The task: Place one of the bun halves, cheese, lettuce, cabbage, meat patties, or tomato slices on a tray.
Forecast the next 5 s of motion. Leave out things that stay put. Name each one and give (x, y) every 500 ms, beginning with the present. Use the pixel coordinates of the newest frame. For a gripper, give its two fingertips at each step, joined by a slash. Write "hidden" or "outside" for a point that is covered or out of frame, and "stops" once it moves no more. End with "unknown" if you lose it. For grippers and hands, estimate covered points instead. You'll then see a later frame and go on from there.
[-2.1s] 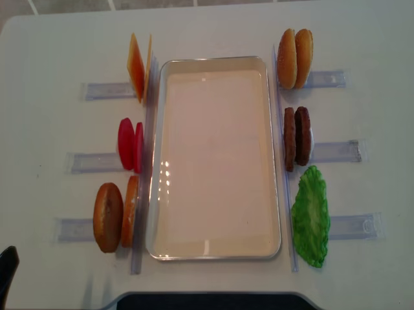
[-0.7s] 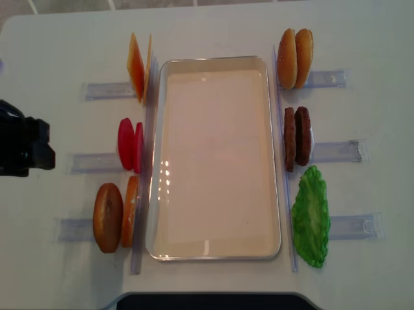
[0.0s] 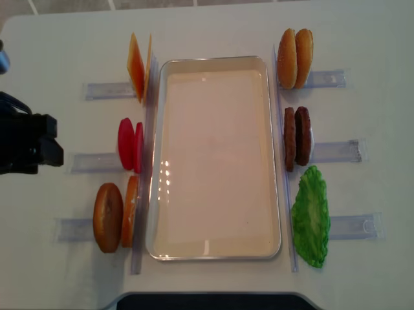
bun half with pale cut face: (130, 211) (130, 211) (130, 211) (130, 211) (130, 211) (129, 212) (129, 204) (124, 183) (122, 159) (158, 143) (184, 154)
black robot gripper: (63, 158)/(40, 163) (124, 170)/(98, 174) (138, 189)/(107, 191) (149, 201)/(115, 203) (153, 209)/(119, 210) (143, 212)/(121, 211) (136, 202)/(123, 200) (129, 179)/(117, 177) (125, 155)/(114, 154) (161, 141)/(150, 142) (183, 151)/(174, 154)

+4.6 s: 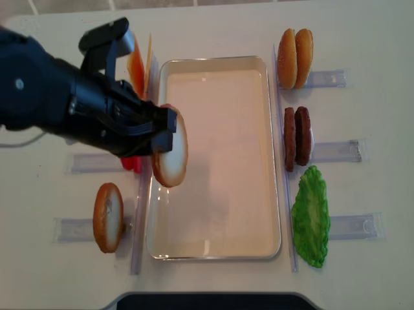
bun half with pale cut face: (170, 146) (189, 157) (208, 168) (216, 165) (218, 167) (216, 173) (217, 177) (215, 180) (210, 189) stops
black robot gripper: (171, 143)/(161, 145) (188, 154)/(179, 158) (204, 164)/(196, 169) (213, 161)/(205, 167) (216, 163)/(208, 169) (214, 169)/(207, 174) (218, 170)/(204, 180) (219, 168)/(198, 183) (203, 172)/(181, 186) (157, 163)/(133, 165) (117, 161)/(86, 158)

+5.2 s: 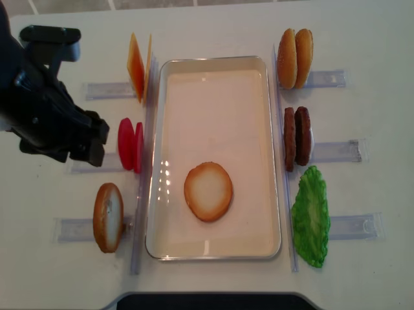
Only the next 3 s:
black robot gripper: (100, 163)/(65, 159) (47, 148)/(10, 154) (29, 139)/(0, 145) (26, 200)/(0, 205) (17, 246)/(0, 250) (12, 249)/(0, 252) (12, 248)/(0, 251)

